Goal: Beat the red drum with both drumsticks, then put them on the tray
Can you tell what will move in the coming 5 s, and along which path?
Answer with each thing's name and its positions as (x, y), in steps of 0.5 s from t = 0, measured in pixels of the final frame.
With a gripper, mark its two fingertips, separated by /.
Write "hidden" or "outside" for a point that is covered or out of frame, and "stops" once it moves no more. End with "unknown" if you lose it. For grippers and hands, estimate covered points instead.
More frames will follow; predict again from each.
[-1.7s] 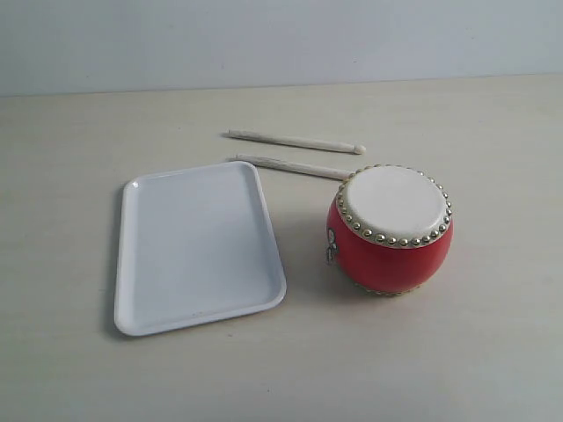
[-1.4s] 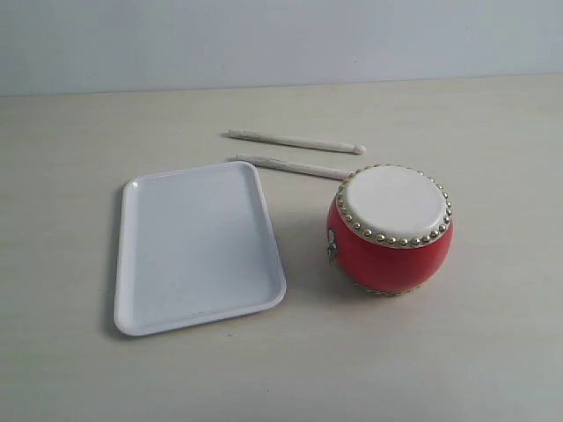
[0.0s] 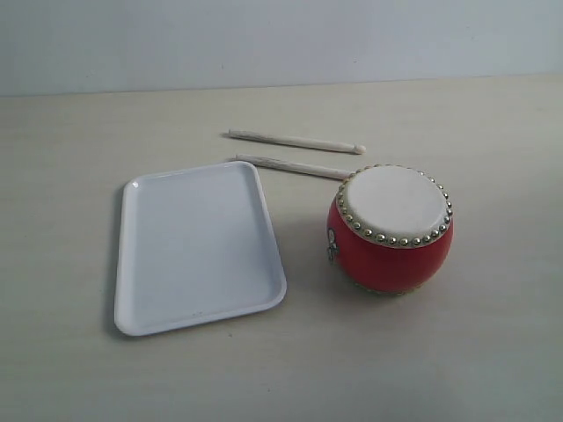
robot's left gripper: outside (146, 82)/(146, 83) (263, 145)/(263, 145) (208, 111)/(208, 112) (224, 105)/(224, 105) (234, 113)/(233, 116) (241, 115)/(238, 140) (243, 118)/(240, 143) (244, 118)/(241, 143) (245, 119)/(243, 143) (247, 124)/(242, 146)

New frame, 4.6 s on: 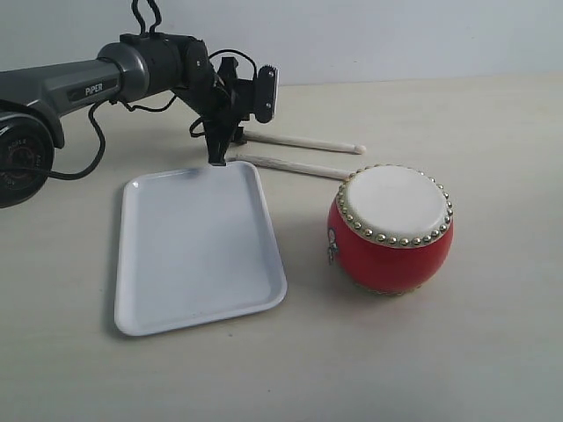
wooden drumstick: (296, 142) (296, 142) (299, 132) (298, 112) (280, 77) (260, 52) (243, 41) (285, 56) (312, 58) (338, 62) (369, 74)
robot's left gripper: (246, 120)/(242, 145) (246, 128)/(243, 144) (245, 133)/(243, 144) (242, 100)/(241, 111) (216, 77)/(217, 88) (188, 78)/(192, 90) (205, 83)/(214, 93) (245, 135)/(254, 145) (283, 120)/(290, 130) (312, 136)/(315, 147) (350, 168)/(353, 180)

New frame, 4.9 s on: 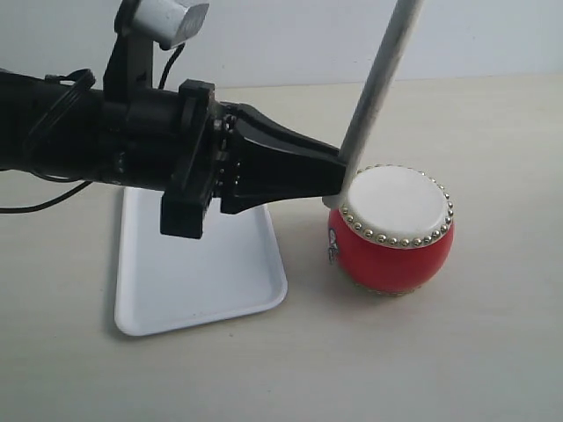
wooden drumstick: (380, 78) (323, 58) (273, 40) (268, 37) (270, 36) (272, 35) (280, 37) (290, 40) (296, 42) (290, 39) (281, 36)
robot's left gripper: (350, 168)/(353, 180) (306, 138)/(311, 147) (263, 110)/(268, 117) (257, 107)/(262, 114) (264, 104)/(268, 112) (265, 103)/(268, 113) (265, 102)/(268, 112) (284, 114)/(287, 126) (282, 112)/(284, 124) (276, 108)/(278, 120) (267, 103)/(270, 114)
robot's right gripper: outside (414, 69)/(415, 69) (333, 63)/(333, 63) (286, 61)/(305, 39) (251, 57)/(272, 33) (216, 55)/(237, 31) (215, 54)/(230, 35) (219, 48)/(228, 38) (217, 49)/(229, 37) (215, 39)/(231, 26) (215, 37)/(231, 28)

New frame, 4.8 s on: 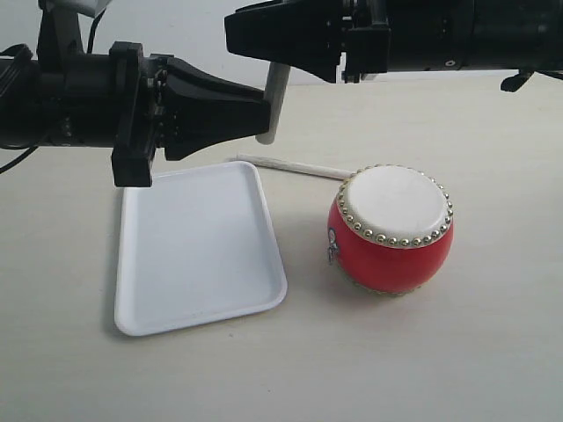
wooden drumstick: (286, 37) (273, 34) (274, 35) (277, 42) (354, 3) (393, 9) (432, 16) (464, 21) stops
robot's left gripper: (276, 108)/(278, 120) (264, 101)/(267, 112) (272, 106)/(275, 117) (290, 120)/(290, 120) (202, 68)/(202, 68) outside (217, 84)/(217, 84) (241, 132)/(241, 133) (248, 137)/(247, 162) (256, 134)/(255, 159) (261, 125)/(259, 147)
robot's right gripper: (217, 36)/(229, 29) (215, 37)/(232, 29) (223, 34)/(229, 31) (221, 34)/(226, 32) outside outside (424, 21)/(434, 20) stops

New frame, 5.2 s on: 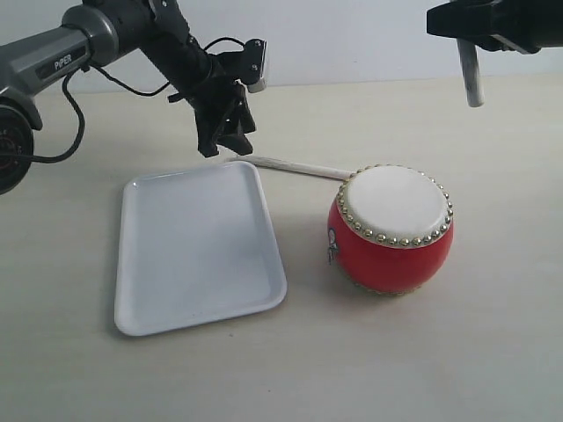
wooden drumstick: (464, 21) (464, 21) (464, 21) (463, 19) (463, 17) (463, 16) (468, 19) (501, 34) (549, 57) (537, 161) (524, 219)
wooden drumstick: (303, 169) (303, 169) (304, 169) (307, 166) (309, 164) (306, 147) (280, 75) (258, 26) (262, 72) (275, 139) (293, 211)
robot's left gripper: (252, 131)/(248, 155) (245, 136)/(242, 159) (264, 139)/(261, 169) (266, 146)/(263, 174) (257, 155)/(254, 169) (255, 154)/(253, 163) (223, 83)/(225, 93) (218, 41)/(226, 48) (204, 98)/(216, 105) (212, 213)/(223, 224) (225, 273)/(237, 287)
robot's right gripper: (424, 24)/(433, 23) (424, 24)/(433, 23) (424, 24)/(433, 23) (424, 24)/(433, 23) (424, 19)/(433, 18) (424, 16)/(433, 15) (424, 16)/(434, 15) (474, 28)/(486, 29) (537, 144)/(552, 144) (535, 216)/(552, 212) (539, 288)/(556, 283)

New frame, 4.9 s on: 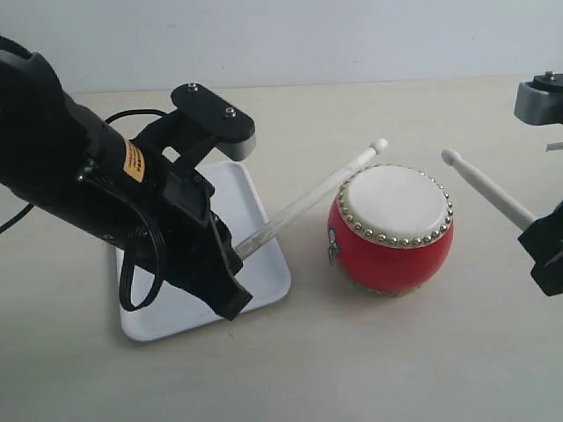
wooden drumstick: (526, 222) (518, 206) (528, 148) (493, 288) (534, 152) (533, 146) (495, 264) (520, 179) (528, 140) (484, 311) hidden
wooden drumstick: (293, 212) (296, 207) (289, 244) (273, 158) (277, 226) (282, 223) (283, 167) (282, 222) (287, 239) (282, 158) (284, 257)
robot's left gripper: (226, 265)/(238, 279) (229, 256)/(241, 271) (226, 295)/(236, 309) (190, 230)/(202, 246) (208, 285)/(219, 300) (215, 297)/(226, 312) (204, 236)/(216, 252) (226, 299)/(237, 314) (241, 307)/(251, 321) (205, 245)/(216, 262) (229, 330)/(239, 344)
robot's right gripper: (539, 286)/(555, 281) (522, 264)/(538, 259) (526, 209)/(543, 205) (484, 330)/(498, 326) (505, 176)/(521, 172) (535, 181)/(551, 176) (481, 351)/(495, 347) (495, 240)/(510, 236) (532, 207)/(547, 202) (461, 359)/(474, 356) (540, 214)/(555, 208)

